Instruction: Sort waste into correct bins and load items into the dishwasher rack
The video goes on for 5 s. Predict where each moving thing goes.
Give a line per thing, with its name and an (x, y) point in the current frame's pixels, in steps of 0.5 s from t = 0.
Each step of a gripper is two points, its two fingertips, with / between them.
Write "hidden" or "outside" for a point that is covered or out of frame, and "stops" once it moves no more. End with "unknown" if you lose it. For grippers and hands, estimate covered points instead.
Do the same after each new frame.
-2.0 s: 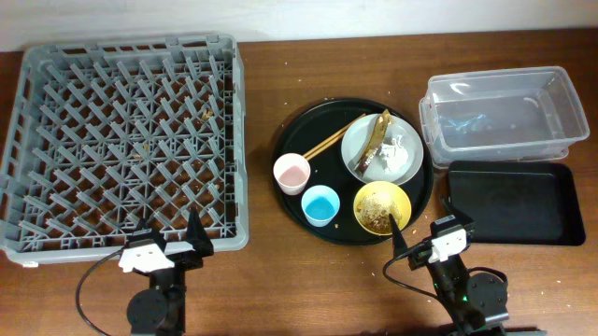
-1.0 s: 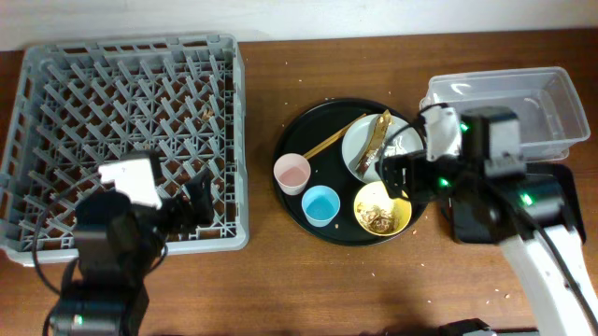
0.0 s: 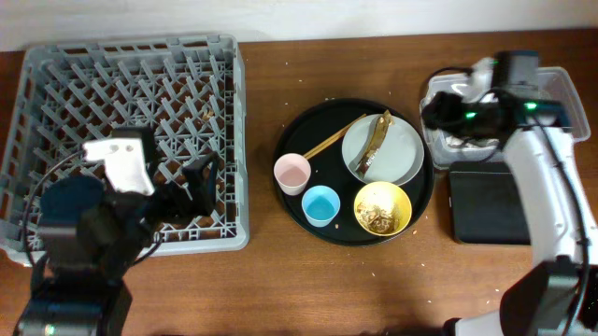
gold snack wrapper: (373, 143) (394, 136) (453, 118) (477, 111) stops
blue cup: (320, 205) (320, 205) (320, 205) (325, 207) (295, 173) hidden (109, 199) (111, 200) (111, 200) hidden hidden
pink cup: (292, 174) (292, 174) (292, 174) (292, 174) hidden (292, 174) (292, 174) (296, 175) (299, 170) (282, 157) (208, 170)
robot's left gripper: (165, 153)/(218, 154) (160, 178)/(213, 175) (161, 180)/(214, 177) (209, 142)/(247, 144) (284, 162)/(282, 184) (115, 193)/(142, 174) (96, 204)/(121, 181) (142, 166)/(175, 150) (216, 135)/(234, 134) (292, 153)/(295, 166) (113, 186)/(144, 168)
robot's right gripper: (422, 115)/(453, 127) (411, 120)/(411, 120) (381, 154)/(406, 160) (349, 196)/(349, 196) (292, 152)/(292, 152) (385, 150)/(413, 152) (387, 154)/(418, 157) (306, 159)/(323, 156) (324, 130)/(324, 130) (293, 145)/(293, 145) (350, 168)/(379, 167)

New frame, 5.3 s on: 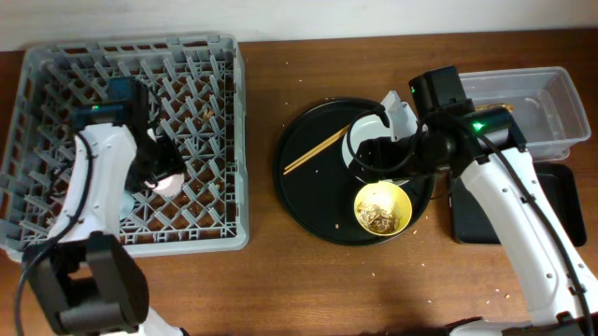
yellow bowl: (382, 208) (382, 208) (387, 208) (463, 186) (466, 179) (390, 193) (349, 203) (352, 203) (363, 199) stops
food scraps: (377, 215) (377, 215) (383, 215) (454, 214) (491, 214) stops
wooden chopstick: (324, 142) (324, 142) (324, 142) (324, 142) (324, 142) (324, 142) (324, 142) (322, 142) (315, 143) (286, 146) (252, 149)
robot's left gripper: (150, 186)/(178, 172) (167, 138)/(212, 132) (210, 143)/(254, 152) (208, 142)/(252, 152) (208, 141)/(252, 151) (208, 143)/(253, 152) (262, 113)/(287, 125) (304, 141)/(312, 146) (311, 155)/(311, 155) (220, 138)/(227, 138) (316, 147)/(330, 155)
robot's right gripper: (351, 170)/(380, 168) (368, 169)/(397, 169) (360, 212)/(360, 212) (488, 167)/(488, 167) (499, 164)/(499, 164) (325, 213)/(326, 213) (384, 159)/(411, 166) stops

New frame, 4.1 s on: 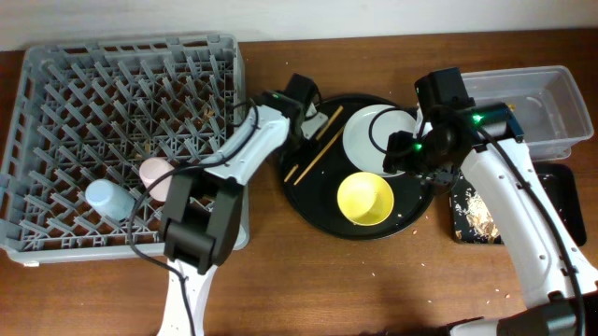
yellow bowl: (365, 199) (365, 199) (365, 199) (365, 199) (365, 199) (367, 199) (242, 151) (82, 121) (117, 126) (114, 128) (129, 143)
wooden chopstick: (313, 144) (279, 147) (245, 150) (229, 151) stops
wooden chopstick: (326, 148) (326, 149) (327, 149) (302, 151) (236, 152) (223, 152) stops
robot's left gripper: (305, 158)/(305, 158) (221, 148)/(228, 148) (318, 156)/(332, 164) (295, 142)/(295, 142) (218, 146)/(235, 145) (336, 184)/(355, 189) (230, 130)/(230, 130) (73, 130)/(73, 130) (106, 129)/(106, 129) (89, 134)/(89, 134) (180, 92)/(230, 82)
robot's right gripper: (386, 164)/(415, 172) (385, 161)/(414, 169) (384, 161)/(414, 169) (384, 160)/(414, 168) (384, 160)/(414, 168) (435, 155)/(480, 180) stops

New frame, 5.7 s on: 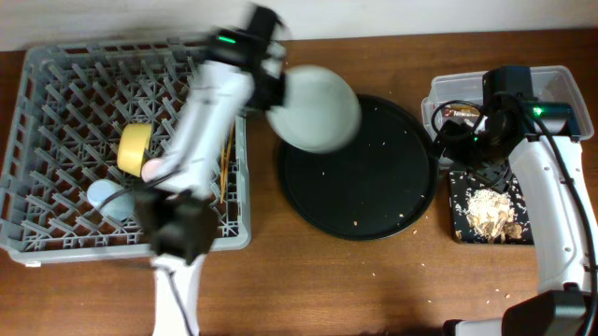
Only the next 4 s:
light grey plate: (314, 109) (190, 134) stops
robot's left gripper: (290, 115)/(290, 115) (152, 126)/(156, 126) (97, 182)/(170, 171) (99, 211)/(172, 200) (99, 211)/(172, 200) (122, 160)/(181, 148) (150, 217)/(198, 209) stops
robot's right gripper: (435, 154)/(479, 179) (435, 154)/(479, 179) (443, 157)/(491, 177) (430, 154)/(481, 160) (430, 198)/(476, 203) stops

